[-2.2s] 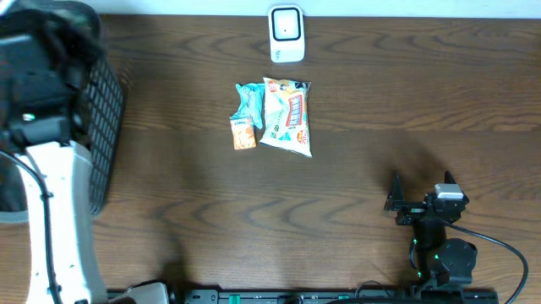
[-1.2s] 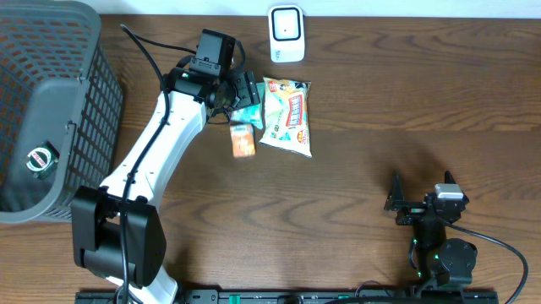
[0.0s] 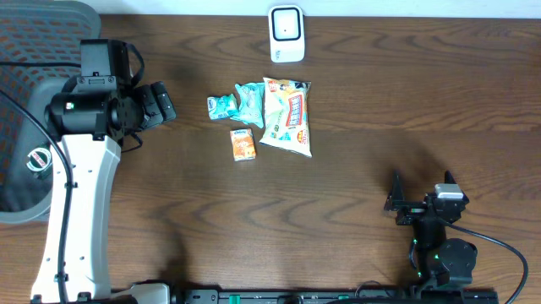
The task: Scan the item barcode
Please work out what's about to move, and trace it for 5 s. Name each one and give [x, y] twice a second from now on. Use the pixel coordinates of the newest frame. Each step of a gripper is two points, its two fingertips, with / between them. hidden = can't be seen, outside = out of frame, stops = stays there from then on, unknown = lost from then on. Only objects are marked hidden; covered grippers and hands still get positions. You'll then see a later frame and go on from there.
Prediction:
dark green box with round white label: [41, 160] [41, 160] hidden [41, 160] [41, 160] [41, 160] [41, 160] [41, 160] [25, 158] hidden [127, 24]
robot's left gripper: [118, 122]/[163, 106] [88, 83]/[137, 62] outside/[11, 91] outside/[30, 125] [11, 175]/[46, 145] [18, 175]/[49, 145] [30, 176]/[62, 150] [33, 173]/[56, 154] [29, 161]/[48, 142] outside [161, 60]/[185, 48]

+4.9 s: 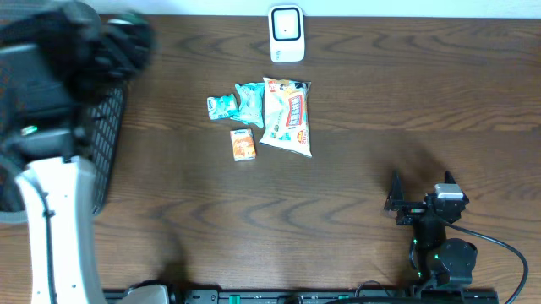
dark green box with round white label: [127, 24] hidden [209, 136] stops
robot's left gripper: [134, 49]/[156, 35] [189, 105]/[216, 100] [192, 130]/[224, 126] [177, 125]/[219, 120] [148, 136]/[198, 128] [145, 141]/[196, 133] stops
robot's right gripper: [395, 171]/[442, 172] [395, 171]/[442, 172] [395, 171]/[442, 172] [395, 171]/[442, 172] [395, 171]/[442, 172] [395, 171]/[442, 172] [395, 171]/[442, 172] [367, 183]/[398, 167] [407, 196]/[440, 162] [374, 105]/[410, 80] [295, 92]/[332, 75]

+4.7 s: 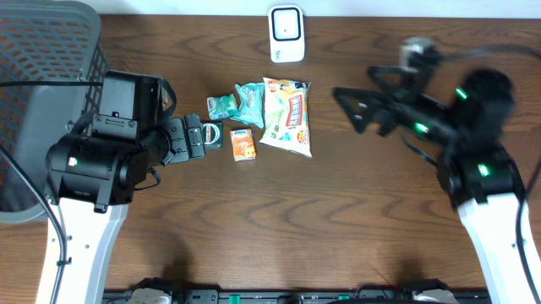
large pale yellow snack bag: [287, 117] [287, 117] [287, 117] [287, 117] [287, 117] [283, 117] [295, 120] [332, 103] [337, 115] [336, 132] [336, 148]
robot's right gripper: [329, 91]/[359, 73] [288, 101]/[324, 84] [289, 102]/[325, 87] [299, 103]/[330, 98] [297, 104]/[321, 106] [286, 114]/[302, 114] [303, 120]/[303, 120] [352, 94]/[352, 94] [331, 132]/[347, 128] [335, 139]/[335, 139] [334, 125]/[334, 125]

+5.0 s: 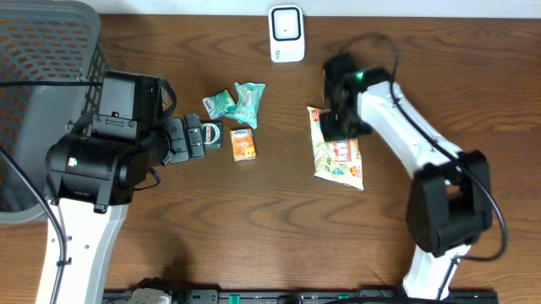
robot's right gripper: [335, 133]/[335, 133] [333, 127]/[333, 127] [339, 108]/[342, 108] [327, 166]/[327, 166] [337, 118]/[341, 117] [335, 140]/[337, 140] [344, 101]/[346, 101] [330, 162]/[331, 162] [329, 117]/[352, 116] [344, 129]/[380, 131] [337, 132]/[372, 135]

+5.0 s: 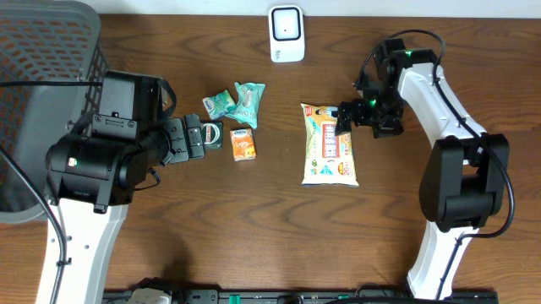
large pale yellow snack bag: [329, 145] [329, 145] [326, 146] [310, 150] [335, 139] [372, 123] [365, 126] [354, 135] [343, 143] [335, 149] [330, 150]
robot's right gripper: [337, 132]/[372, 135] [345, 125]/[380, 129] [330, 137]/[357, 142] [321, 145]/[321, 145] [348, 129]/[348, 129] [386, 109]/[386, 109] [369, 123]/[370, 122] [309, 133]/[329, 121] [352, 125]/[353, 125] [343, 154]/[343, 154] [334, 140]/[335, 140]

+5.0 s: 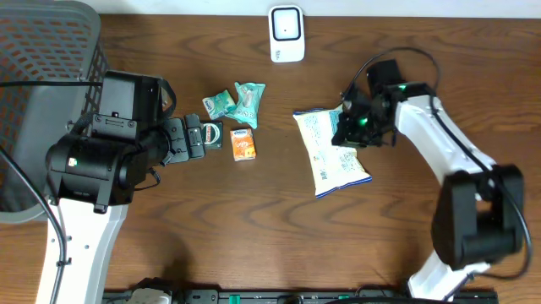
large pale yellow snack bag: [330, 150] [330, 150] [330, 150] [328, 151] [325, 153] [322, 154] [330, 147] [347, 139] [349, 145] stops
robot's right gripper: [334, 140]/[335, 140] [347, 132]/[350, 132] [338, 111]/[375, 112] [343, 109]/[381, 108] [324, 131]/[355, 132] [323, 136]/[323, 136] [333, 107]/[333, 107] [339, 115]/[363, 120] [360, 131]/[391, 139] [343, 143]/[371, 149] [338, 140]/[369, 147]

